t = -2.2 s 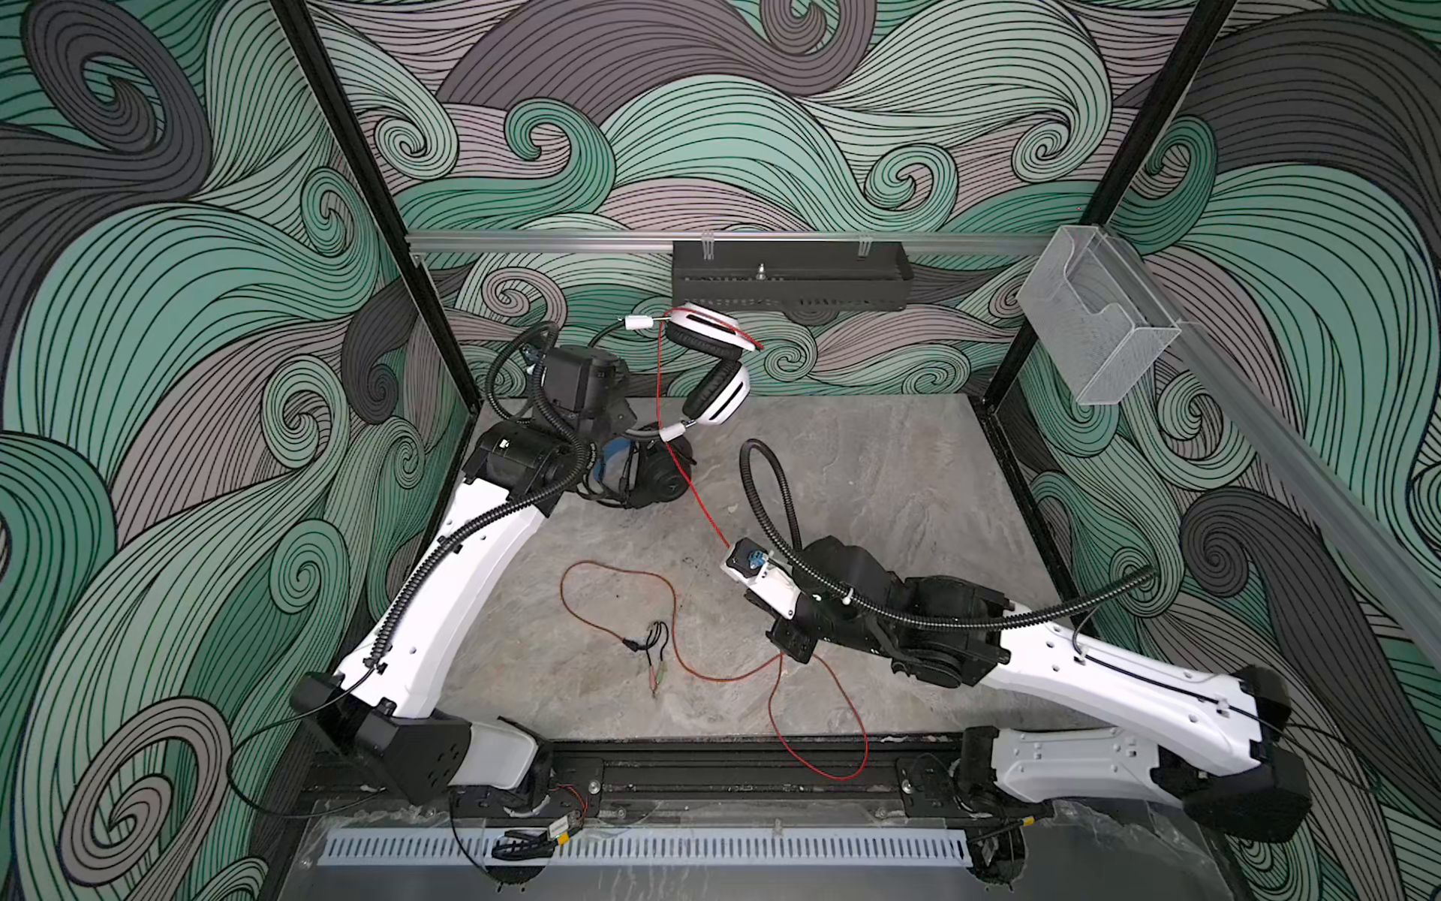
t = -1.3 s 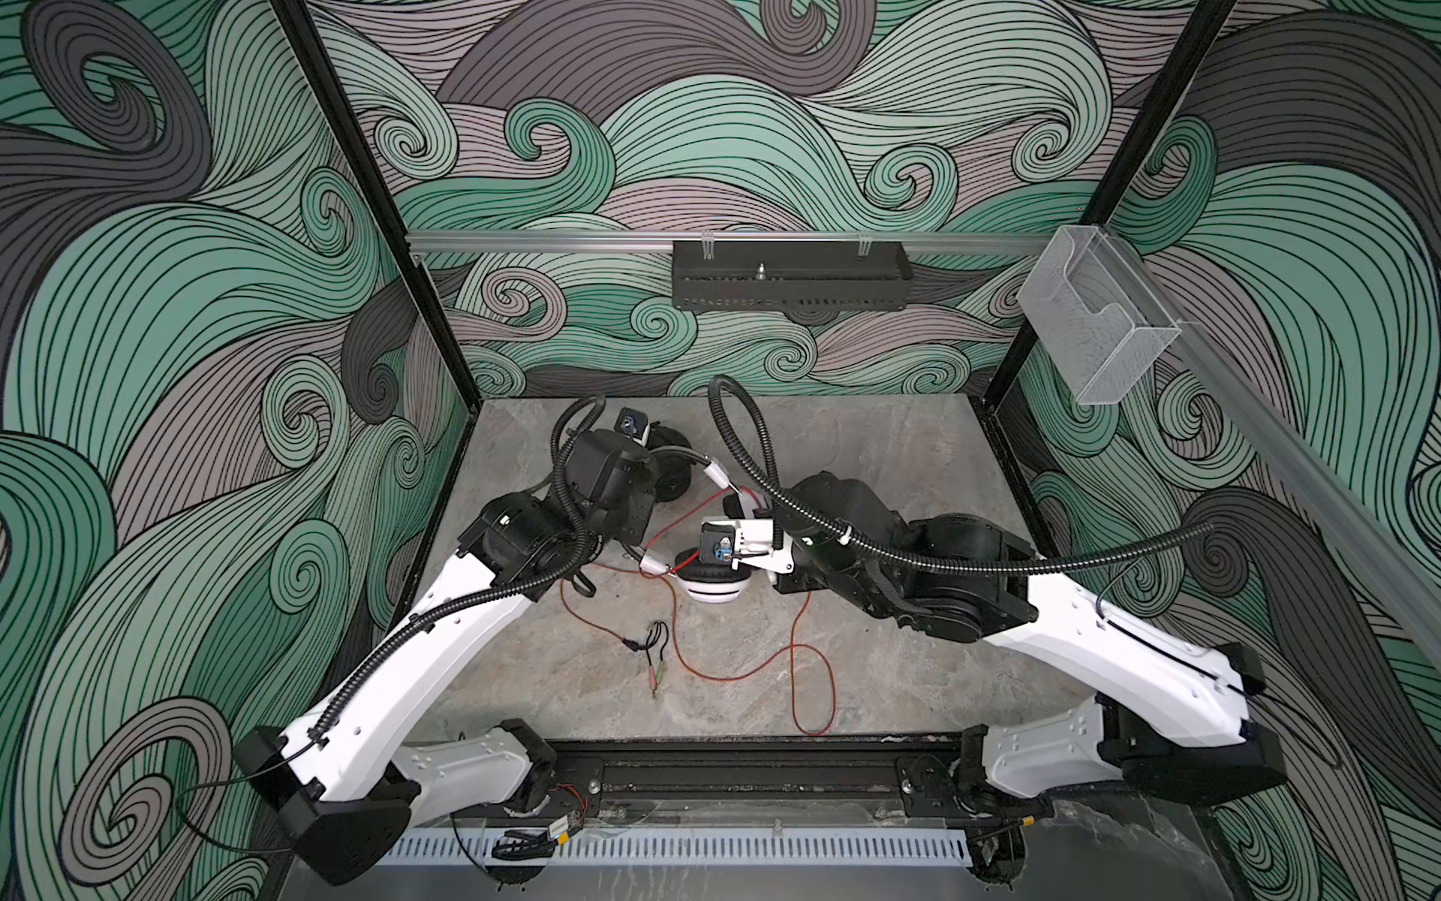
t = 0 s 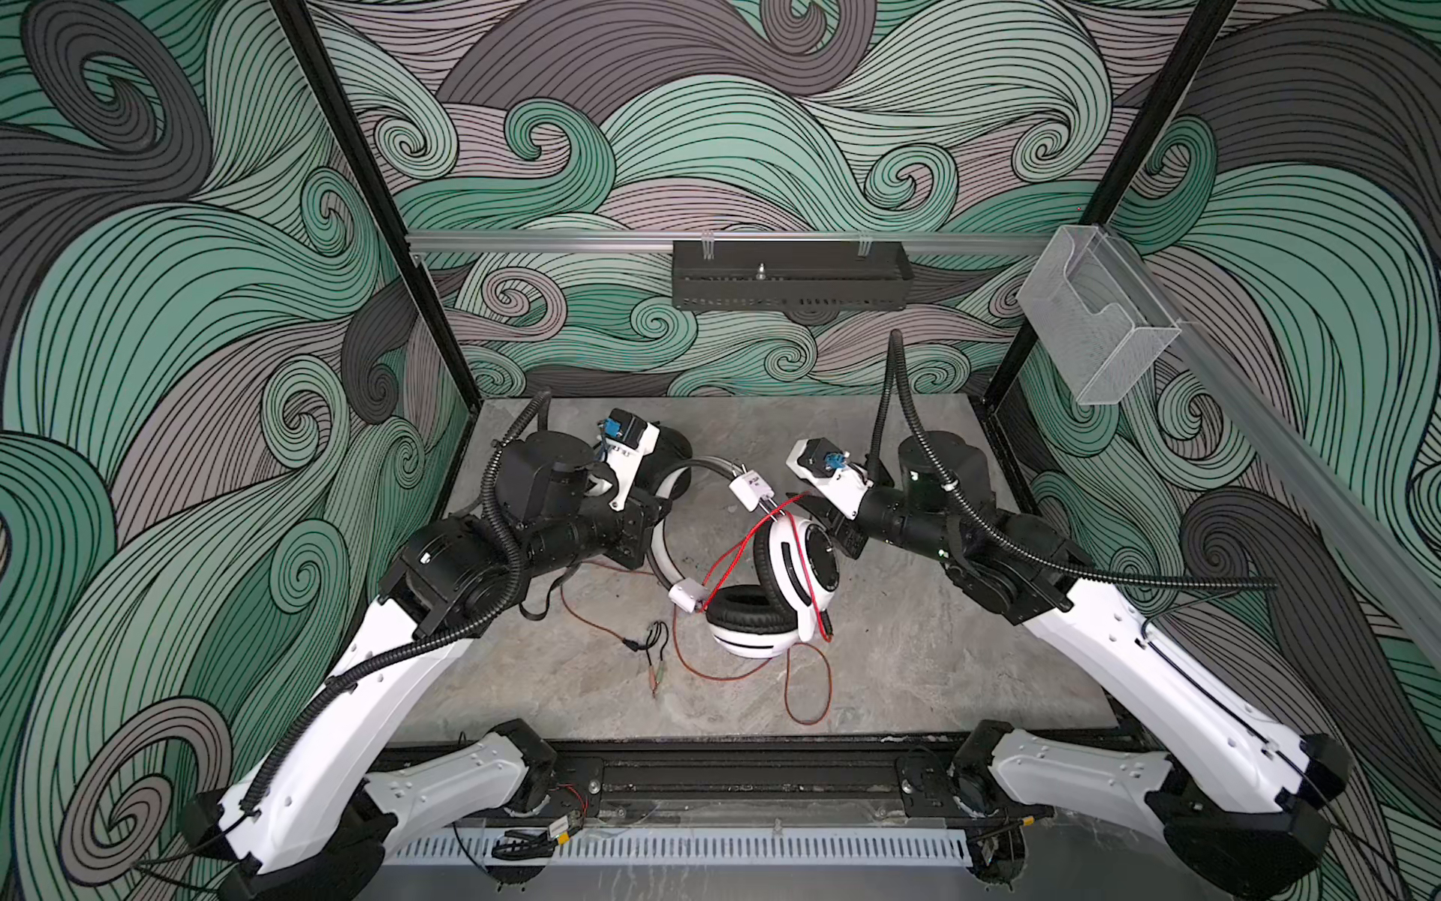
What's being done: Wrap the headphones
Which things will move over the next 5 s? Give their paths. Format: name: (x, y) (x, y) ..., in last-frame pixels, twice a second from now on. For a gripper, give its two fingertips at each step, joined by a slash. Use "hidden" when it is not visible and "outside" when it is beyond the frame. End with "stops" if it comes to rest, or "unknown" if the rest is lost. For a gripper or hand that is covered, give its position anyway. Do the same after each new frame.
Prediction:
white headphones with red cable: (757, 568) (770, 511) (783, 449) (766, 359) (724, 325) (710, 408) (718, 507) (733, 573) (754, 573) (776, 525) (793, 469)
robot's left gripper: (669, 506)/(670, 506) (683, 471)/(685, 471) (681, 415)/(682, 415) (668, 355)/(669, 355) (621, 339)/(622, 339) (611, 399)/(612, 399) (643, 471)/(644, 471) (652, 517)/(653, 518) (676, 525)/(677, 526) (689, 461)/(691, 462) (695, 406)/(697, 406)
robot's right gripper: (789, 495)/(798, 479) (772, 511)/(793, 478) (763, 541)/(777, 522) (751, 558)/(758, 549) (737, 589)/(737, 587) (749, 578)/(750, 576) (782, 505)/(782, 503) (829, 466)/(830, 464) (833, 474)/(834, 472) (813, 474)/(824, 461) (779, 469)/(796, 447)

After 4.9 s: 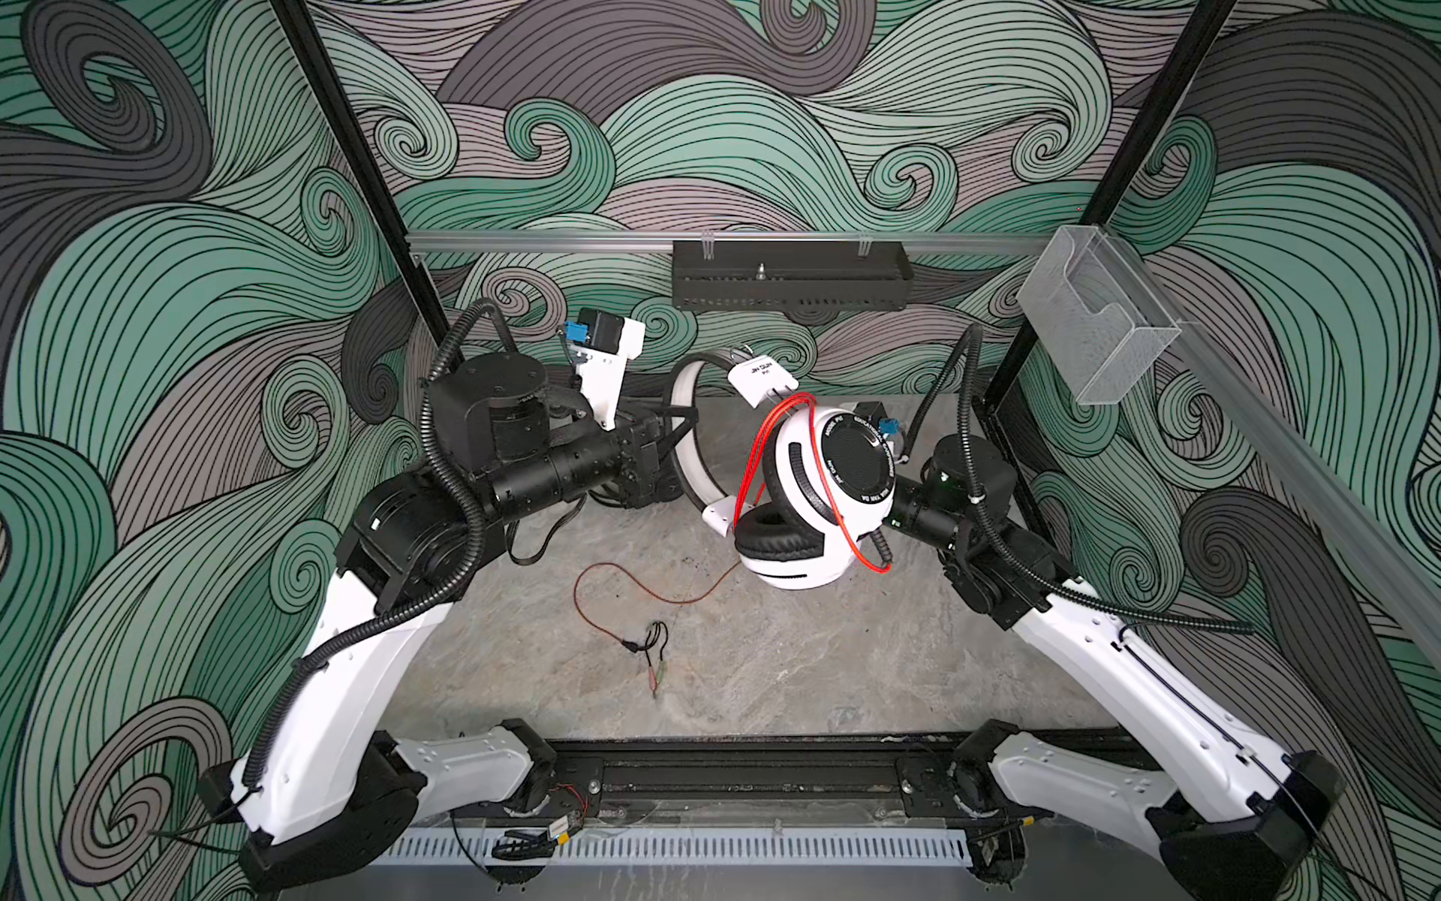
white headphones with red cable: (793, 478) (795, 435) (788, 401) (769, 384) (739, 362) (703, 337) (705, 417) (698, 518) (726, 527) (754, 535) (783, 511)
robot's left gripper: (693, 414)/(694, 414) (690, 388)/(691, 388) (683, 371)/(684, 371) (659, 368)/(660, 367) (638, 362)/(639, 361) (601, 351)/(603, 350) (607, 420)/(608, 420) (615, 460)/(617, 460) (646, 488)/(648, 489) (663, 488)/(665, 489) (678, 451)/(680, 451)
robot's right gripper: (783, 470)/(801, 448) (749, 485)/(763, 469) (734, 489)/(748, 475) (717, 498)/(724, 491) (706, 530)/(707, 529) (722, 601)/(723, 599) (724, 576)/(725, 573) (795, 508)/(796, 505) (818, 465)/(819, 463) (808, 486)/(816, 474) (783, 506)/(803, 478)

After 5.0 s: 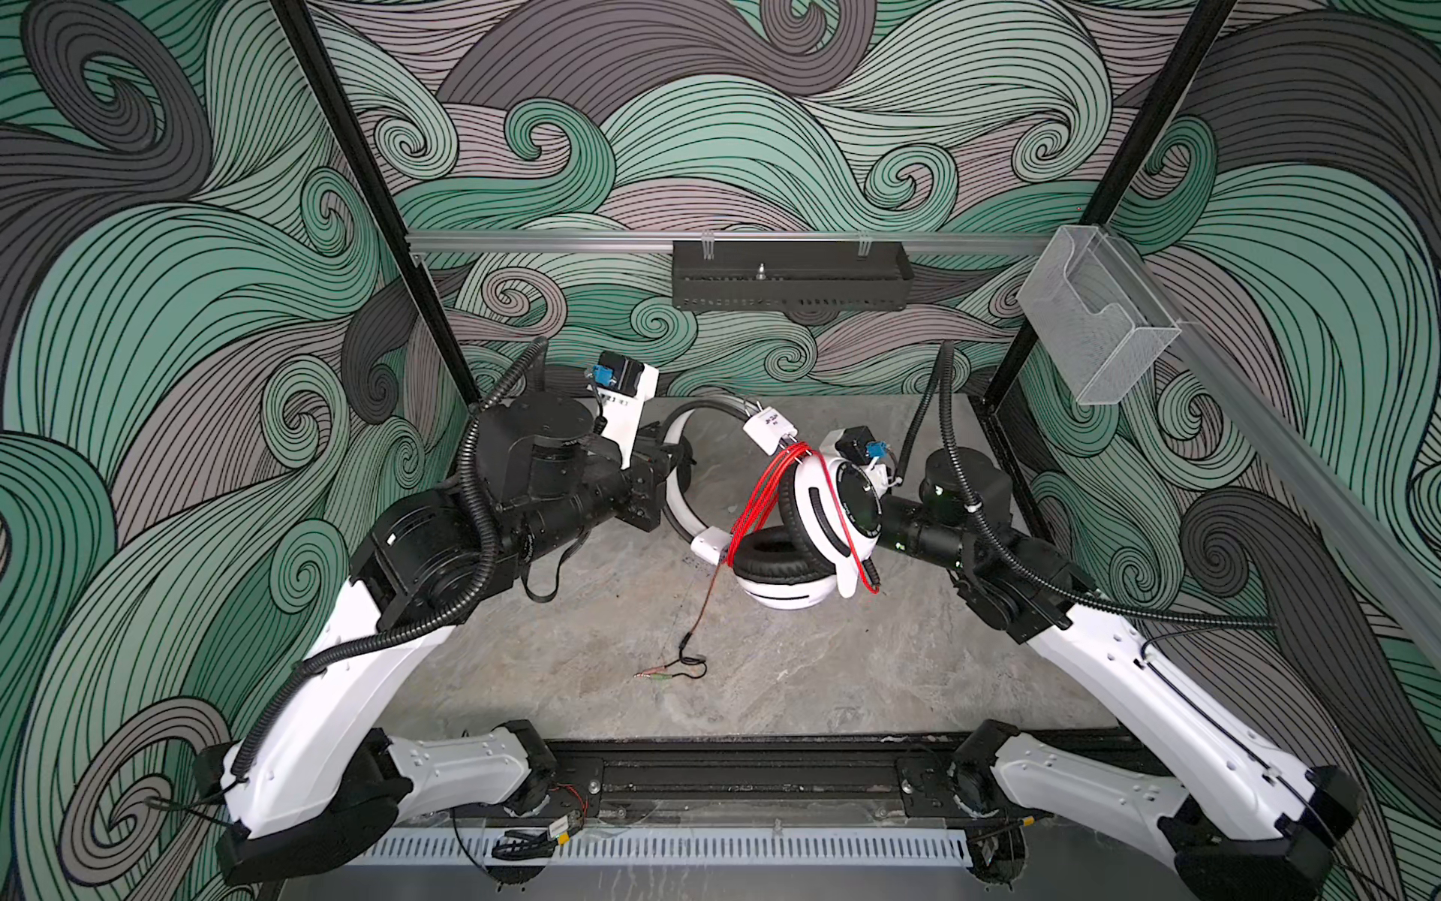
white headphones with red cable: (783, 511) (793, 467) (794, 441) (788, 427) (778, 409) (758, 378) (749, 362) (756, 358) (760, 352) (754, 344) (724, 304)
robot's left gripper: (678, 451)/(680, 452) (688, 416)/(690, 417) (680, 396)/(682, 397) (679, 396)/(681, 396) (676, 388)/(678, 388) (657, 379)/(659, 379) (652, 370)/(654, 369) (671, 369)/(673, 368) (672, 365)/(673, 364) (672, 364)/(673, 364) (634, 338)/(636, 337)
robot's right gripper: (783, 506)/(803, 478) (752, 521)/(772, 490) (768, 547)/(789, 510) (757, 543)/(784, 507) (730, 528)/(753, 505) (727, 527)/(734, 520) (735, 540)/(739, 533) (714, 546)/(740, 521) (700, 516)/(719, 494) (707, 517)/(708, 517) (727, 575)/(728, 573)

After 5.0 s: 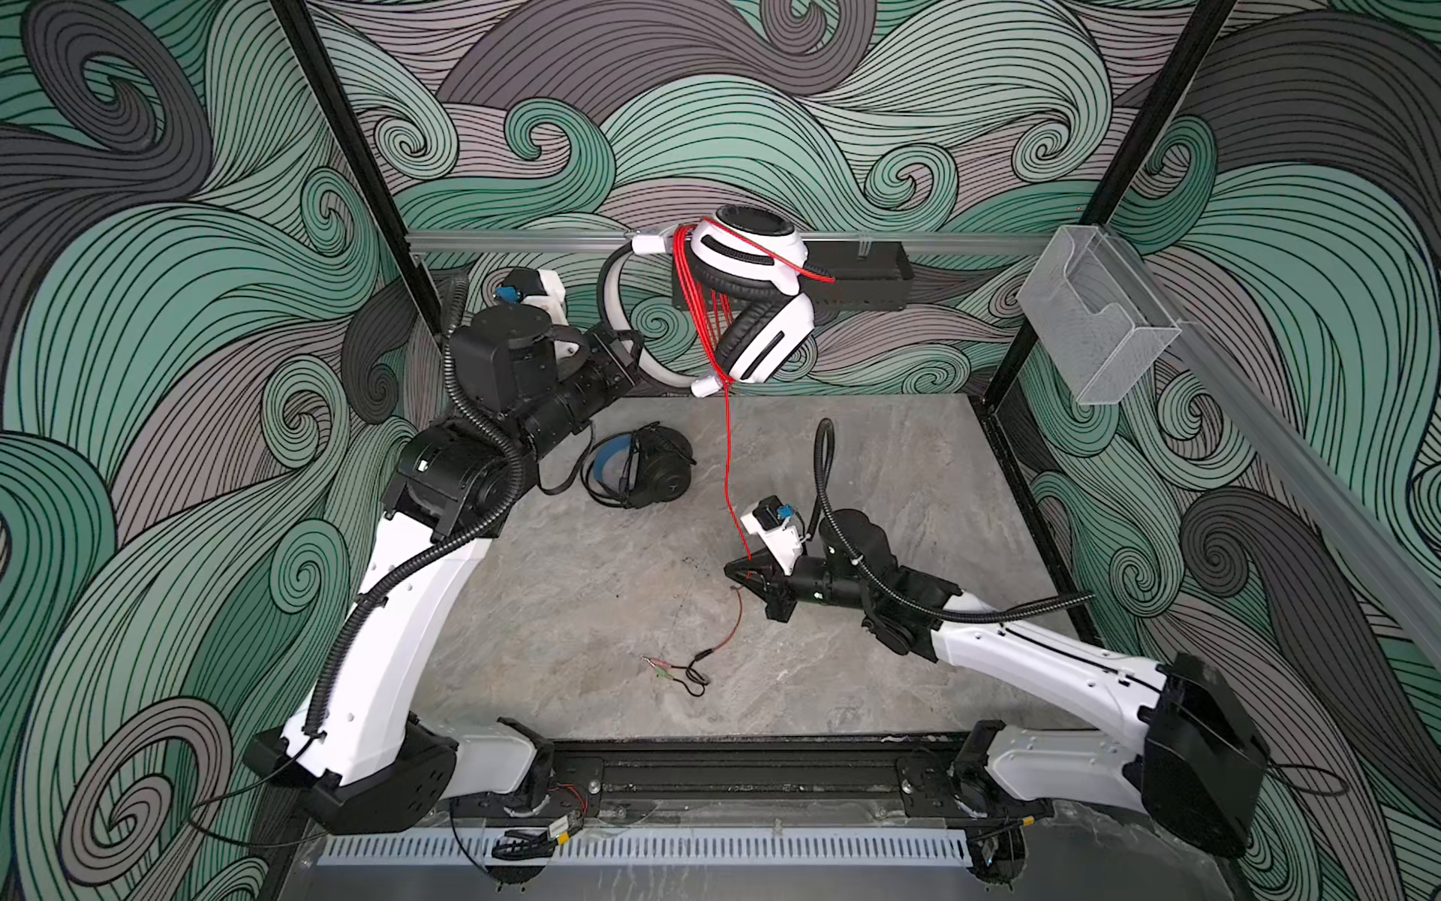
white headphones with red cable: (725, 300) (707, 363) (715, 469) (723, 540) (731, 581) (758, 556) (785, 526) (805, 495) (803, 457) (774, 421) (758, 399)
robot's left gripper: (636, 339)/(638, 338) (610, 372)/(612, 371) (638, 439)/(639, 440) (631, 488)/(633, 489) (643, 515)/(645, 515) (672, 488)/(673, 489) (694, 447)/(695, 447) (702, 425)/(704, 425) (705, 408)/(707, 408) (640, 383)/(642, 383) (641, 376)/(642, 375)
robot's right gripper: (725, 571)/(726, 570) (745, 623)/(746, 621) (770, 578)/(771, 576) (798, 501)/(799, 499) (827, 483)/(829, 482) (810, 506)/(820, 491) (771, 518)/(783, 500) (767, 546)/(775, 534) (768, 565)/(774, 557) (771, 577)/(772, 576) (758, 588)/(759, 587)

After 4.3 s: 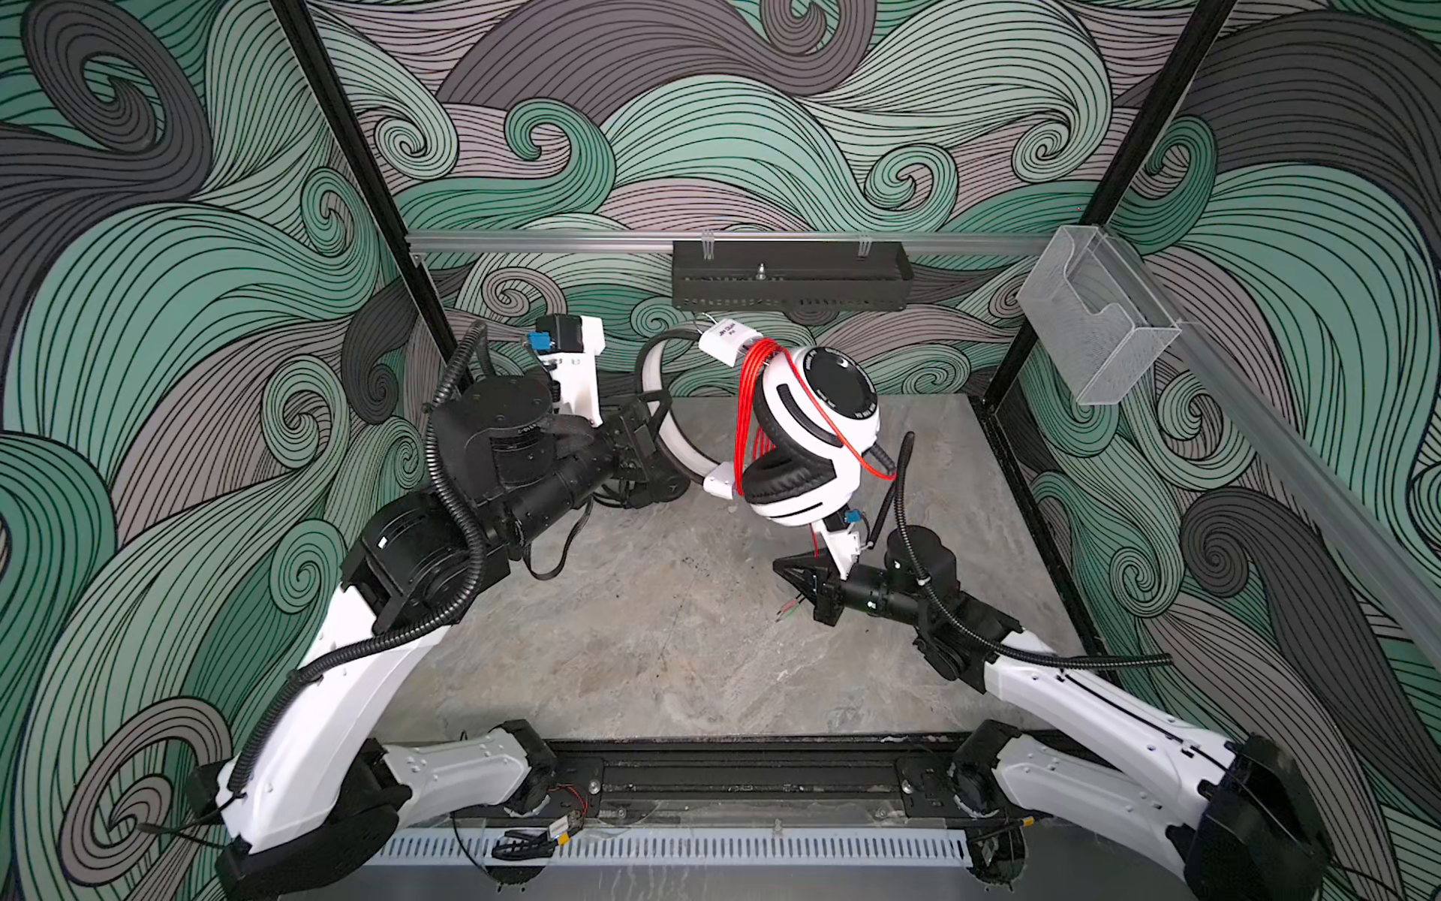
white headphones with red cable: (779, 428) (763, 406) (748, 385) (733, 407) (718, 496) (725, 565) (735, 588) (746, 592) (761, 577) (768, 548) (772, 539)
robot's left gripper: (665, 396)/(666, 396) (631, 373)/(632, 373) (648, 379)/(649, 378) (629, 394)/(630, 394) (634, 473)/(635, 473) (640, 518)/(641, 519) (654, 532)/(655, 533) (669, 528)/(670, 529) (680, 502)/(681, 503) (682, 493)/(684, 494) (683, 487)/(684, 488)
robot's right gripper: (773, 567)/(774, 566) (761, 587)/(762, 585) (755, 587)/(757, 586) (729, 594)/(730, 592) (723, 559)/(724, 557) (774, 510)/(775, 508) (791, 525)/(792, 522) (778, 553)/(784, 534) (784, 550)/(802, 514) stops

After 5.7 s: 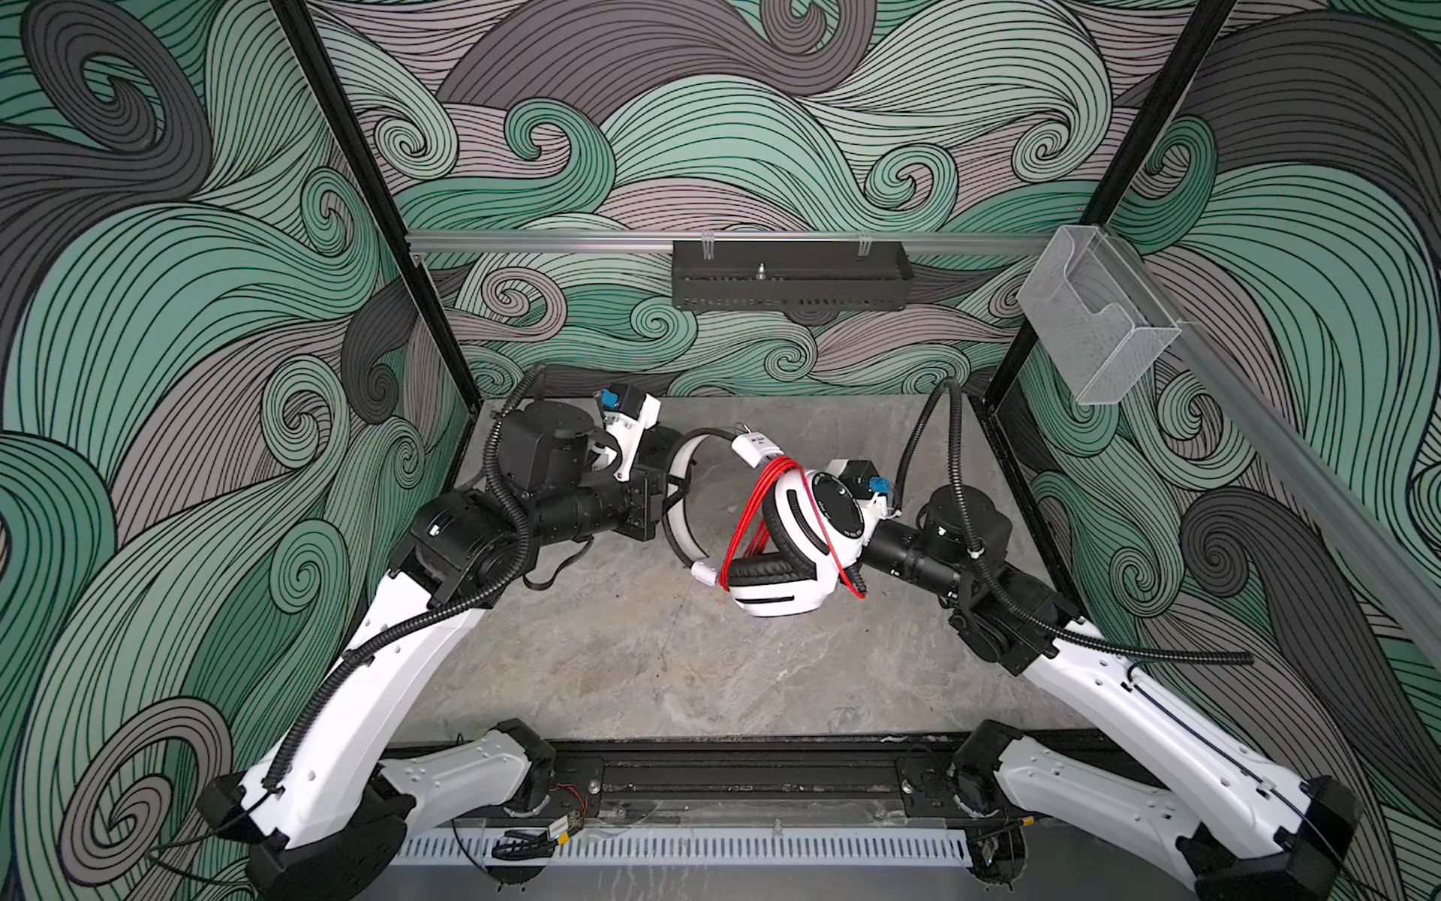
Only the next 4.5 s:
white headphones with red cable: (775, 529) (775, 520) (772, 493) (765, 460) (767, 434) (759, 426) (760, 463) (747, 511) (743, 538) (739, 561)
robot's left gripper: (684, 486)/(685, 486) (684, 484)/(685, 484) (682, 469)/(683, 469) (670, 448)/(671, 448) (688, 445)/(689, 444) (669, 437)/(671, 436) (664, 459)/(666, 458) (671, 503)/(672, 503) (670, 538)/(671, 538) (679, 555)/(680, 555)
robot's right gripper: (779, 522)/(798, 492) (776, 509)/(786, 493) (788, 509)/(791, 504) (796, 529)/(799, 525) (797, 534)/(800, 531) (776, 540)/(780, 536) (757, 557)/(760, 554) (751, 577)/(754, 573) (759, 586)/(761, 582) (755, 610)/(756, 604)

